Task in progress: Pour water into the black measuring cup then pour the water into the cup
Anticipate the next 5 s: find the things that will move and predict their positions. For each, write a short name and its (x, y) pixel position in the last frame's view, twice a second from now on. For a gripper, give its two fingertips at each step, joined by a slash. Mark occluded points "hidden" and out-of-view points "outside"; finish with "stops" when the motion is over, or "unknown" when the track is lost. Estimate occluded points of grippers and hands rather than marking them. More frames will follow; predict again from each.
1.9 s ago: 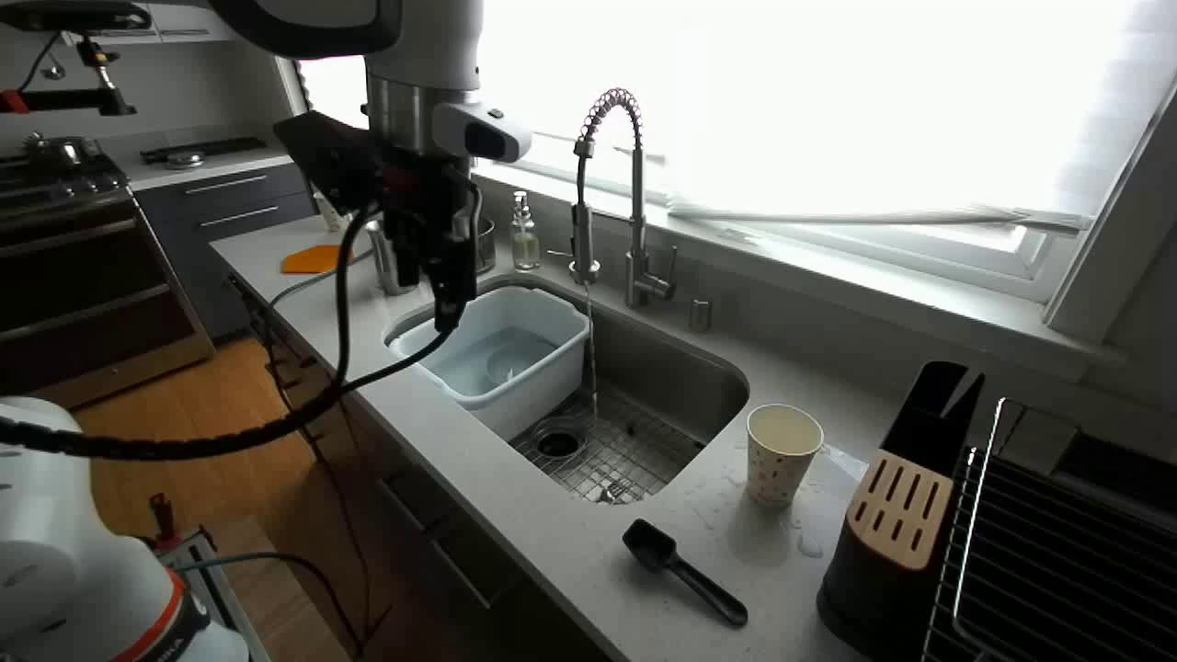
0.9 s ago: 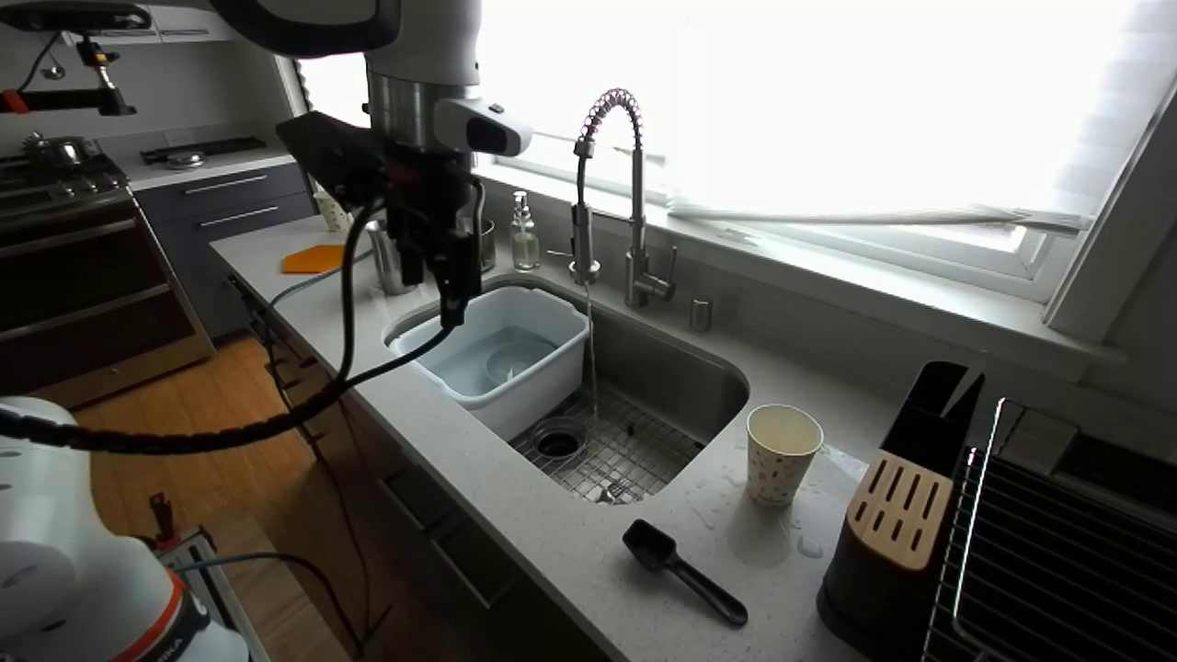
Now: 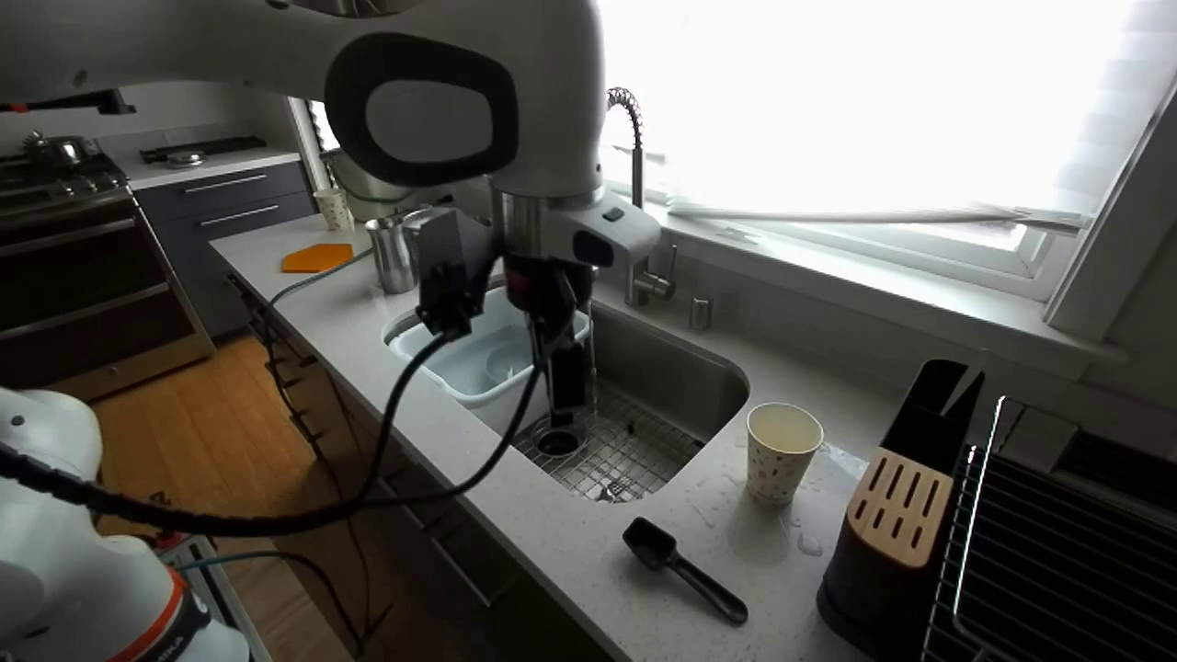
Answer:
black measuring scoop: (680, 568) (680, 568) (680, 568) (680, 568) (680, 568) (680, 568) (680, 568) (680, 568) (679, 568) (662, 532) (641, 470)
gripper: (561, 426)/(542, 371) (627, 532)/(631, 463) (632, 574)/(659, 507) (634, 609)/(660, 536) (634, 611)/(659, 537) (657, 604)/(681, 532) (679, 612)/(700, 543) (687, 606)/(700, 562) (693, 595)/(698, 577) (680, 566)/(685, 548) (653, 484)/(657, 470)

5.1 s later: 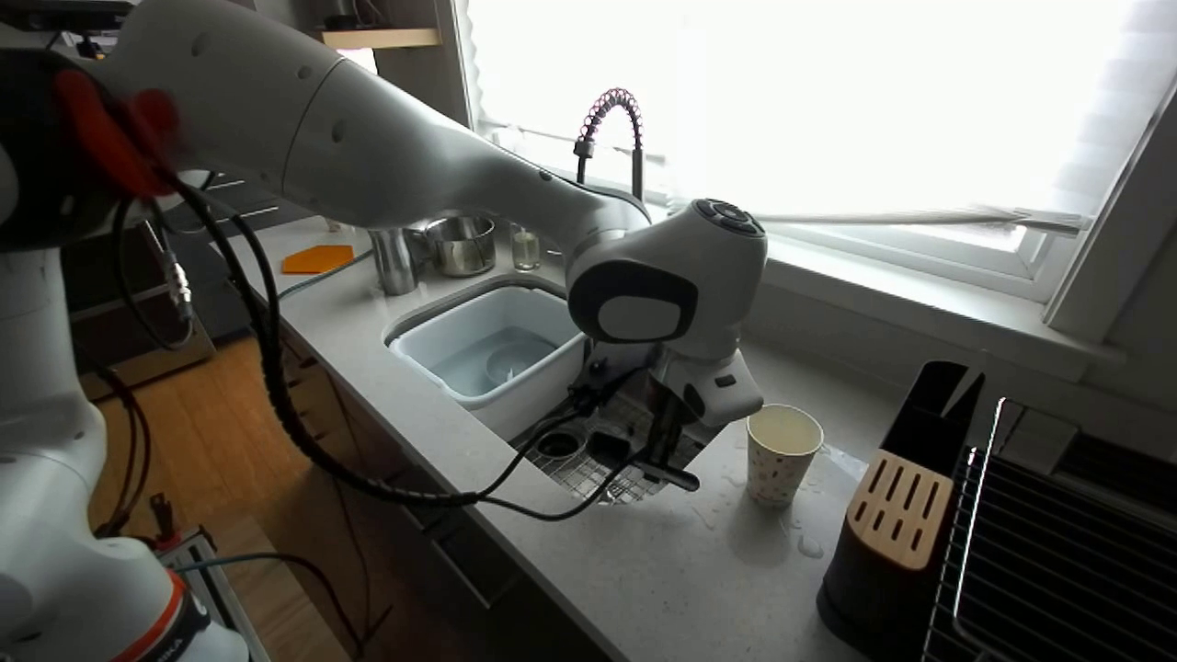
black measuring scoop: (638, 462) (638, 463) (638, 463) (635, 423) (631, 382) (626, 349) (622, 336) (622, 331) (621, 334) (618, 342) (617, 344)
gripper: (651, 481)/(656, 468) (651, 484)/(656, 470) (650, 484)/(655, 470) (646, 428)/(648, 416) (646, 385)/(647, 374) (636, 357)/(636, 346) (634, 348)/(634, 337) (633, 343)/(635, 332) (631, 348)/(634, 338) (629, 361)/(634, 352) (626, 358)/(632, 350)

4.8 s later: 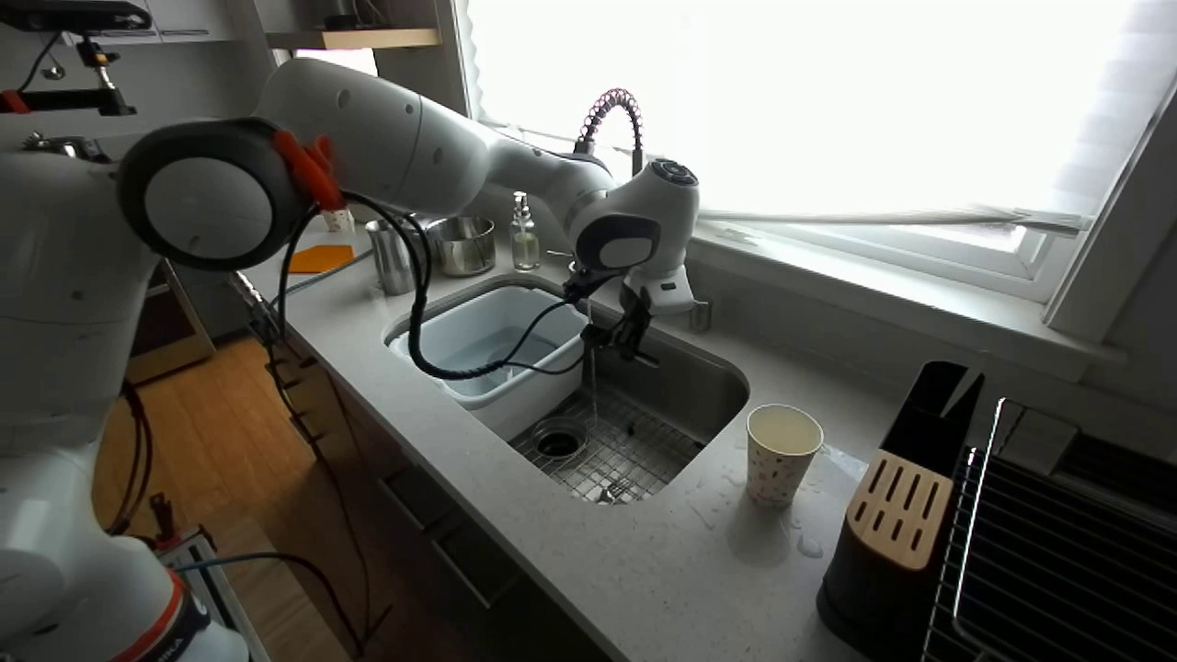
black measuring scoop: (616, 344) (619, 344) (622, 345) (625, 347) (624, 345) (619, 343) (614, 340) (614, 341) (624, 351) (655, 358) (685, 359)
gripper: (626, 361)/(631, 352) (628, 355)/(633, 347) (635, 365)/(640, 358) (636, 364)/(641, 357) (632, 356)/(637, 348) (625, 356)/(631, 349) (623, 354)/(628, 346) (622, 355)/(628, 348) (630, 363)/(636, 356) (662, 370)/(666, 362) (712, 376)/(715, 368)

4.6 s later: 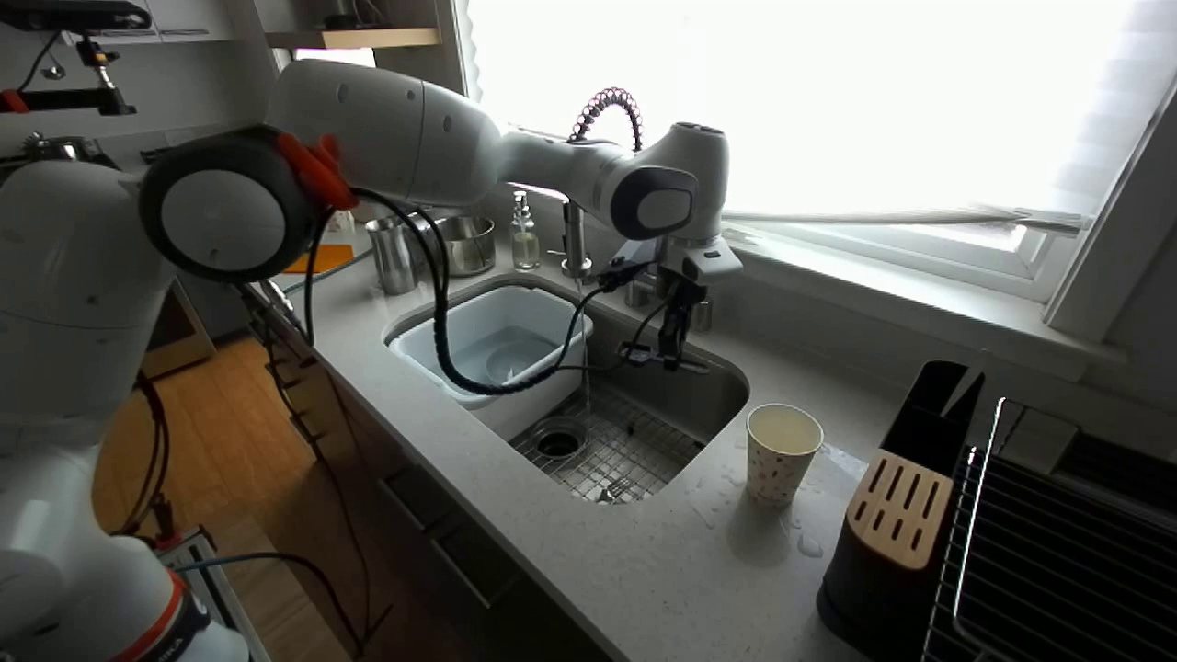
black measuring scoop: (662, 359) (690, 359) (719, 360) (750, 363) (797, 373) (832, 378) (847, 376) (853, 374) (860, 372) stops
gripper: (670, 371)/(673, 363) (723, 376)/(726, 367) (754, 374)/(757, 364) (761, 375)/(764, 365) (820, 385)/(823, 373) (856, 396)/(859, 383) (869, 386)/(870, 374) (876, 381)/(877, 369) (883, 382)/(884, 369) (886, 379)/(886, 368) (881, 371)/(881, 360)

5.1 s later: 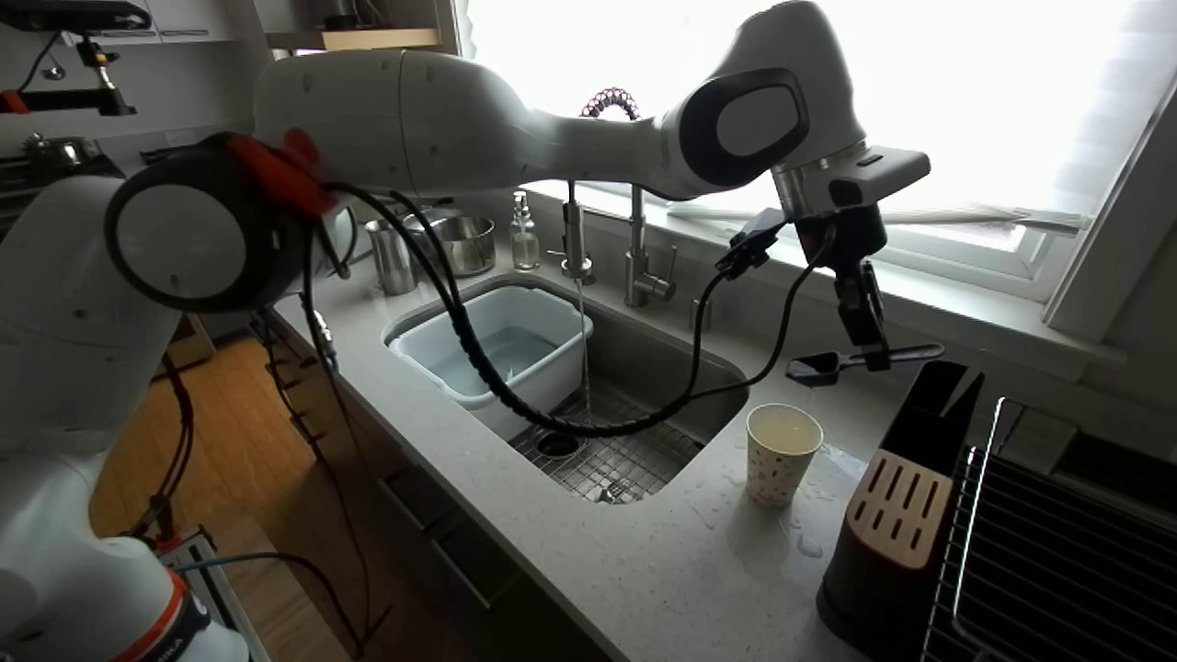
black measuring scoop: (857, 362) (852, 364) (848, 365) (848, 366) (852, 365) (855, 364) (858, 360) (860, 355) (856, 359) (846, 380) (829, 397)
gripper: (882, 371)/(881, 360) (879, 368)/(878, 359) (872, 369)/(870, 361) (878, 366)/(876, 359) (892, 361)/(889, 355) (883, 360)/(881, 355) (890, 355)/(888, 350) (888, 346)/(886, 341) (883, 344)/(883, 339) (866, 375)/(869, 369) (862, 417)/(871, 408)

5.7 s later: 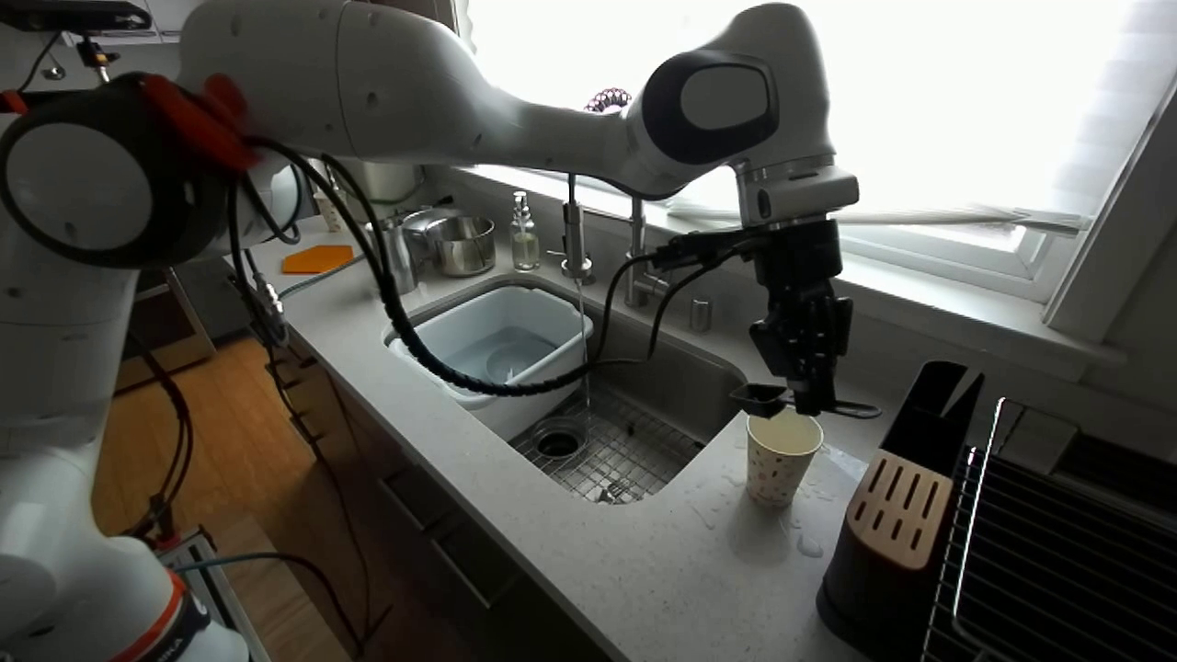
black measuring scoop: (800, 403) (768, 408) (731, 433) (707, 469) (699, 494) (690, 520) (684, 540) (684, 553) (685, 562) stops
gripper: (812, 416)/(825, 408) (778, 421)/(791, 413) (737, 449)/(750, 441) (717, 488)/(728, 477) (704, 533)/(712, 519) (695, 547)/(703, 531) (691, 574)/(700, 558) (692, 586)/(700, 570) (696, 584)/(710, 557) (712, 518)/(730, 464) (680, 391)/(680, 355)

